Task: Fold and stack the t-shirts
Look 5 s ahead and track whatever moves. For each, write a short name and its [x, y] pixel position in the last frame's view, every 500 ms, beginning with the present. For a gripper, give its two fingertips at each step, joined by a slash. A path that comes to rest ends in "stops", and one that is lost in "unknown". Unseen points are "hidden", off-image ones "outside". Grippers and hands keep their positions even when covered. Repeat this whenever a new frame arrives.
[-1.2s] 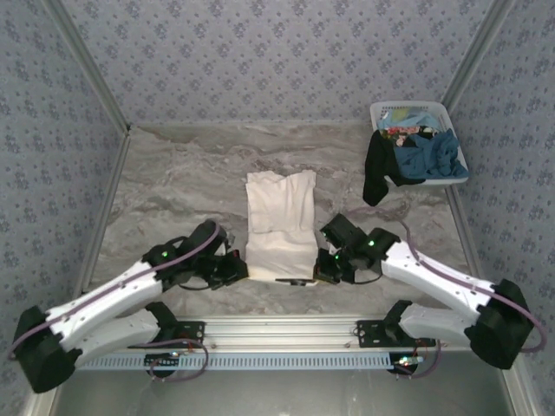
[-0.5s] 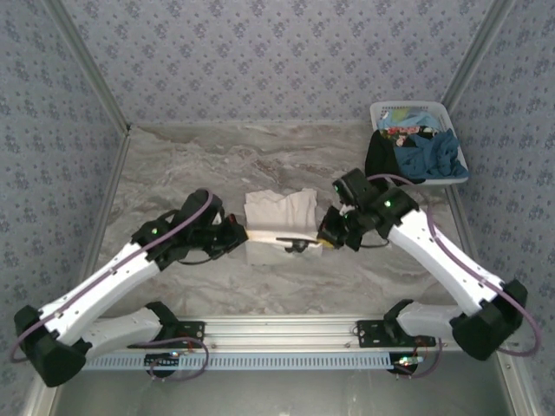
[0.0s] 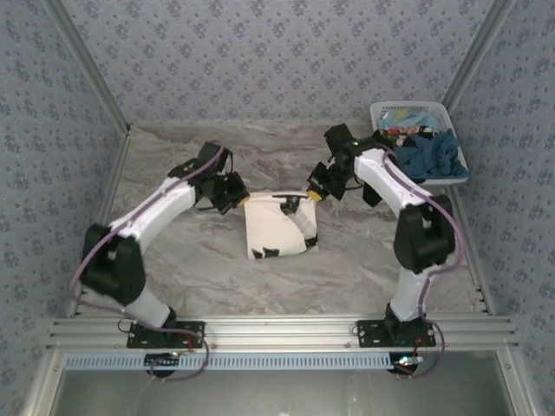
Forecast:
white t-shirt with black print: [281, 224] [282, 219] [280, 217] [280, 214] [227, 189] [198, 172] [179, 158] [173, 153] stops
robot's left gripper: [245, 199]/[246, 199] [247, 204]/[257, 194] [274, 257]/[281, 240] [291, 248]/[294, 239] [261, 216]/[261, 215] [182, 191]/[182, 190] [178, 177]/[178, 177] [161, 177]/[175, 153] [138, 213]/[168, 196] [145, 224]/[174, 216] [152, 208]/[180, 202]
robot's right gripper: [311, 196]/[311, 196] [309, 174]/[324, 182] [321, 222]/[336, 232] [324, 224]/[338, 234] [326, 225]/[340, 235] [320, 215]/[333, 224] [318, 212]/[332, 220] [315, 206]/[338, 218] [361, 188]/[391, 203] [380, 222]/[411, 229] [377, 206]/[406, 211]

